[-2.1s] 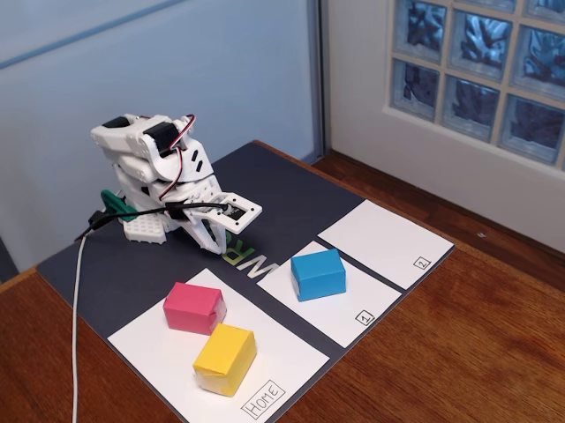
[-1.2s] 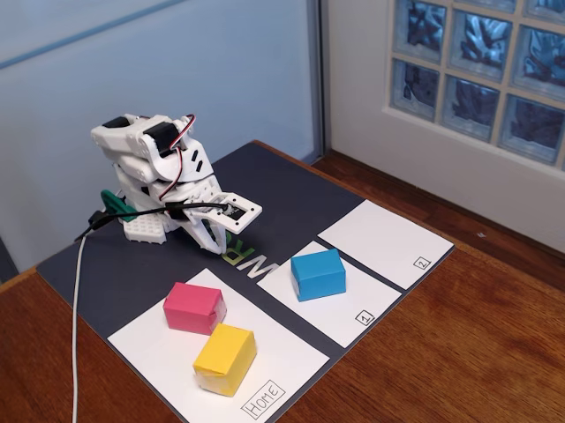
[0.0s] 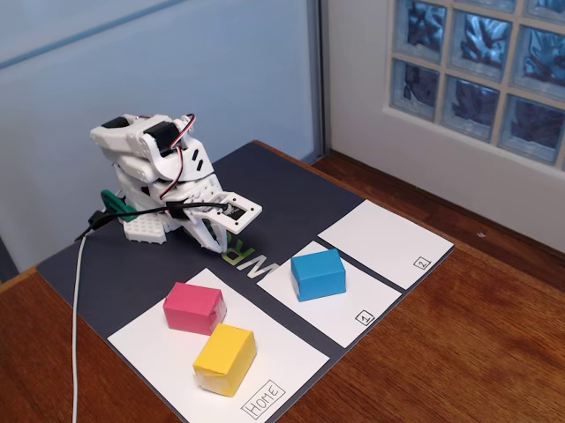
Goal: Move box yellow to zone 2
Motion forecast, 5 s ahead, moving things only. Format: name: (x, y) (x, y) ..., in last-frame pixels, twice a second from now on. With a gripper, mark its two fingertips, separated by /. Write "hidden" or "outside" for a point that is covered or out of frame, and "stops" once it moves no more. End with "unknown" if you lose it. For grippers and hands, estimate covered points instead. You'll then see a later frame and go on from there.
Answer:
gripper: (215, 250)/(215, 250) (211, 253)/(211, 253) (233, 238)/(233, 238) (272, 237)/(272, 237) (277, 276)/(277, 276) (244, 307)/(244, 307) (243, 324)/(243, 324) (237, 332)/(221, 329) (234, 334)/(199, 328) (250, 336)/(198, 330) (252, 351)/(201, 344)

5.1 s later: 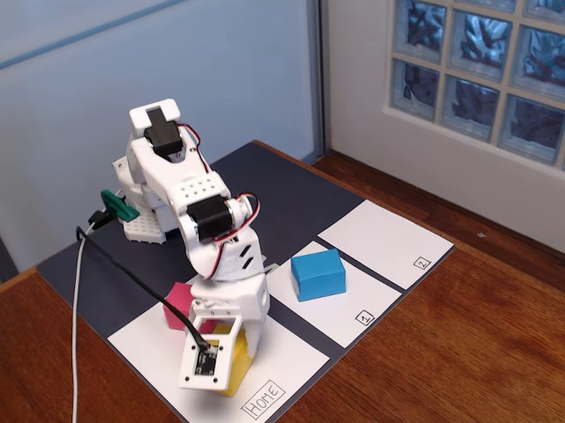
yellow box: (225, 360) (224, 360) (224, 361) (223, 360) (227, 327) (249, 285) (287, 233) (315, 170) (331, 165) (365, 181) (373, 208)
gripper: (252, 354)/(201, 347) (251, 363)/(205, 354) (251, 364)/(223, 360) (250, 363)/(221, 360) (251, 331)/(220, 336) (270, 287)/(240, 298) (301, 233)/(276, 249) (321, 169)/(309, 187) (338, 163)/(328, 181) (370, 175)/(359, 194) (379, 200)/(363, 216)

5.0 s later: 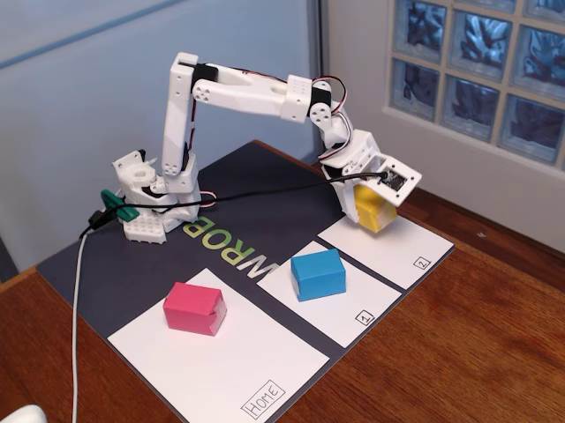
yellow box: (373, 208) (377, 215) (379, 219) (378, 221) (379, 219) stops
gripper: (379, 200)/(363, 216) (385, 211)/(367, 227) (387, 215)/(365, 237) (388, 217)/(366, 240) (399, 178)/(380, 206) (387, 172)/(373, 199) (353, 181)/(353, 182) (307, 198)/(307, 199) (264, 243)/(264, 243) (239, 253)/(239, 254) (216, 248)/(216, 248)

